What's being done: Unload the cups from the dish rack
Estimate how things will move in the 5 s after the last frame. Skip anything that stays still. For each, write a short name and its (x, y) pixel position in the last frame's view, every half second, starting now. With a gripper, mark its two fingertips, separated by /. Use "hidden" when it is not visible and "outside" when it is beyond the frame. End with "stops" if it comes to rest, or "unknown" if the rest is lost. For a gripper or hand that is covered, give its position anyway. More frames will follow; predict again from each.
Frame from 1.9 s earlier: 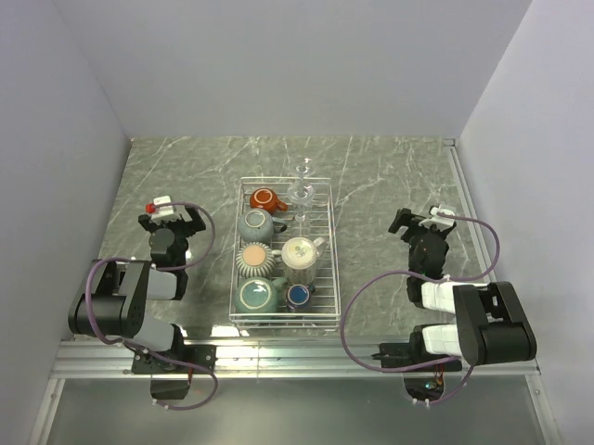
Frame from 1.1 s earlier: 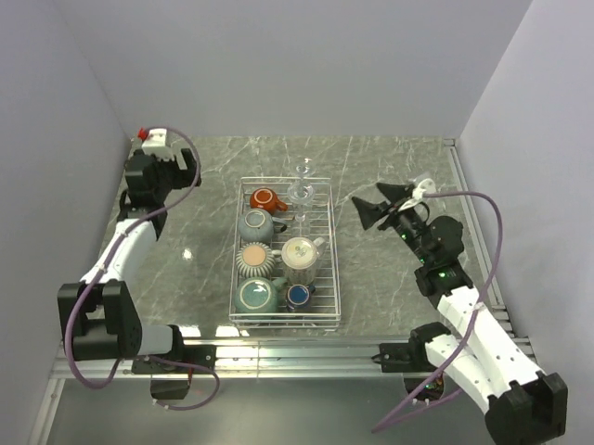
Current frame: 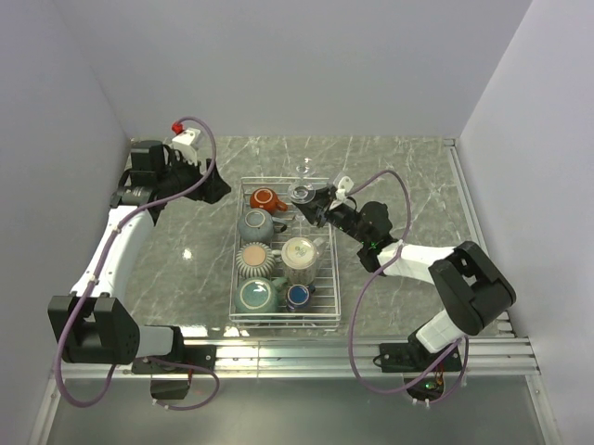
clear champagne flute: (301, 211) (301, 211) (304, 194) (317, 164) (320, 138) (308, 128) (298, 125) (290, 122) (280, 126) (267, 123) (243, 109)
robot's left gripper: (208, 181)/(230, 189) (211, 182)/(232, 191) (211, 176)/(232, 185) (217, 164)/(234, 173) (236, 143)/(246, 153) (249, 141)/(254, 147) (258, 146)/(260, 149) (259, 138)/(259, 138) (246, 136)/(246, 135) (238, 126)/(238, 126) (223, 111)/(224, 111)
robot's right gripper: (292, 199)/(296, 193) (293, 198)/(294, 197) (296, 180)/(297, 179) (318, 142)/(320, 141) (355, 108)/(356, 108) (346, 95)/(347, 95) (334, 94)/(334, 95) (327, 99)/(327, 99) (312, 107)/(313, 112) (299, 111)/(304, 120) (294, 102)/(301, 111)

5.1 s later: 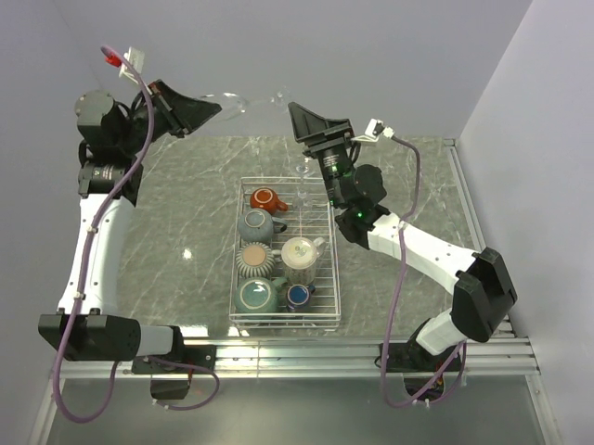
clear champagne flute: (236, 105) (173, 123) (172, 187) (187, 221) (199, 237) stops
robot's left gripper: (217, 105)/(218, 105) (180, 130)/(182, 130) (176, 189)/(178, 190) (200, 222)/(202, 224) (204, 228)/(206, 230) (199, 219)/(209, 231) (194, 202)/(207, 218) (187, 178)/(206, 194) (187, 173)/(207, 189) stops
robot's right gripper: (291, 103)/(299, 112) (296, 112)/(311, 111) (308, 131)/(328, 125) (302, 143)/(323, 136) (302, 145)/(323, 138) (301, 148)/(323, 141) (301, 160)/(330, 148) (301, 191)/(322, 176) (290, 183)/(308, 171) (292, 176)/(303, 169) (295, 172)/(301, 168)

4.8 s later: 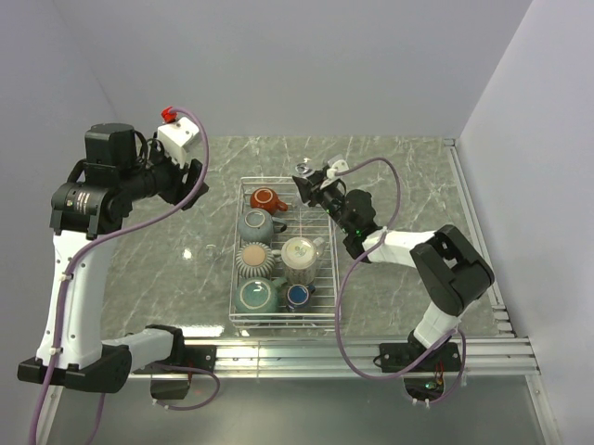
clear champagne flute: (303, 187) (302, 187) (303, 178) (312, 146) (326, 122) (323, 121) (309, 124) (301, 121) (291, 122) (284, 128) (271, 133)
robot's left gripper: (189, 170)/(208, 187) (189, 170)/(208, 187) (189, 166)/(208, 181) (200, 156)/(217, 166) (228, 151)/(239, 158) (243, 147)/(249, 152) (249, 150)/(252, 153) (255, 145)/(258, 146) (256, 139)/(258, 140) (251, 139)/(252, 138) (243, 133)/(244, 132)
robot's right gripper: (294, 174)/(302, 170) (297, 170)/(298, 169) (299, 164)/(301, 162) (307, 120)/(309, 118) (358, 82)/(359, 82) (360, 80)/(360, 81) (342, 86)/(342, 87) (345, 80)/(345, 81) (331, 87)/(330, 88) (323, 110)/(323, 111) (303, 123)/(303, 128)

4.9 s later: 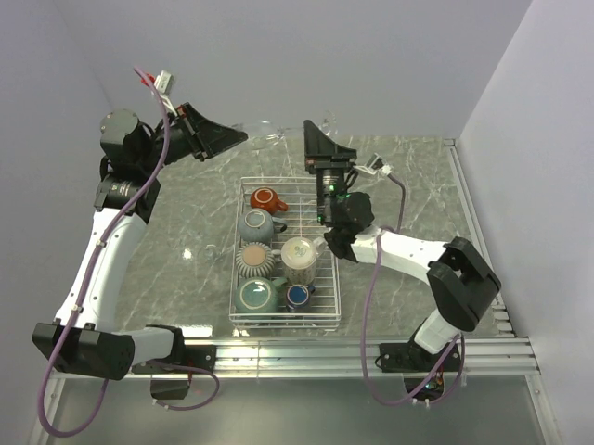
clear champagne flute: (274, 133) (253, 133) (206, 136) (159, 139) (171, 172) (191, 182) (206, 192) (207, 199) (206, 204) stops
robot's left gripper: (244, 134)/(245, 133) (238, 129)/(239, 129) (216, 129)/(218, 129) (164, 138)/(167, 139) (176, 165)/(178, 166) (200, 173)/(202, 174) (212, 182)/(214, 183) (210, 186)/(212, 188) (210, 192)/(212, 193) (207, 192)/(214, 197) (202, 182)/(216, 191)
robot's right gripper: (307, 121)/(307, 125) (288, 126)/(290, 134) (277, 128)/(281, 136) (284, 124)/(294, 125) (284, 142)/(297, 138) (282, 148)/(296, 144) (282, 149)/(297, 145) (282, 150)/(297, 145) (281, 153)/(297, 148) (283, 154)/(300, 150) (276, 169)/(299, 159)

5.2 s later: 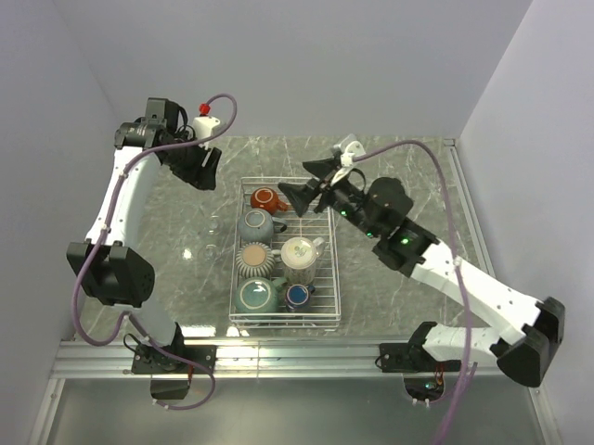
tall cream floral mug: (301, 260) (301, 260) (301, 260) (301, 260) (301, 260) (294, 257) (304, 248) (305, 225) (298, 192) (309, 197) (315, 197)
robot's left gripper: (199, 177)/(215, 187) (195, 164)/(214, 176) (284, 171)/(297, 191) (327, 228)/(335, 249) (319, 237)/(326, 256) (317, 247)/(320, 253) (323, 237)/(326, 243) (319, 212)/(322, 218) (299, 171)/(304, 176) (309, 173)/(313, 179) (310, 173)/(314, 178)
robot's right gripper: (280, 182)/(303, 163) (328, 188)/(349, 175) (367, 178)/(390, 177) (385, 196)/(410, 199) (386, 203)/(410, 206) (385, 205)/(409, 208) (383, 206)/(407, 207) (374, 204)/(397, 202) (357, 203)/(375, 194) (344, 198)/(351, 187) (329, 198)/(329, 197)

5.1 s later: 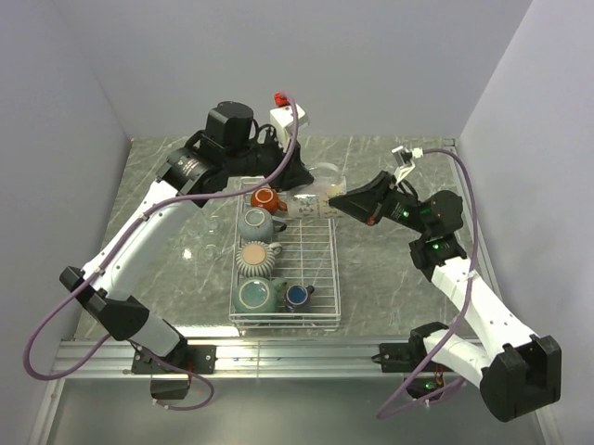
tall cream floral mug: (316, 197) (344, 203) (397, 203) (458, 221) (459, 244) stops
robot's left gripper: (310, 173)/(314, 178) (307, 162)/(328, 183) (284, 156)/(311, 177) (268, 148)/(296, 172) (267, 155)/(294, 179) (267, 155)/(294, 180) (270, 180)/(283, 207) (272, 205)/(276, 230) (276, 219)/(278, 230) (281, 219)/(282, 222) (285, 208)/(286, 211)
robot's right gripper: (330, 199)/(330, 199) (347, 205)/(347, 205) (388, 176)/(389, 176) (452, 210)/(453, 210) (449, 229)/(449, 229) (442, 226)/(455, 231) (435, 205)/(464, 216) (424, 200)/(453, 209) (419, 204)/(448, 212) (416, 198)/(445, 206) (408, 191)/(436, 197)

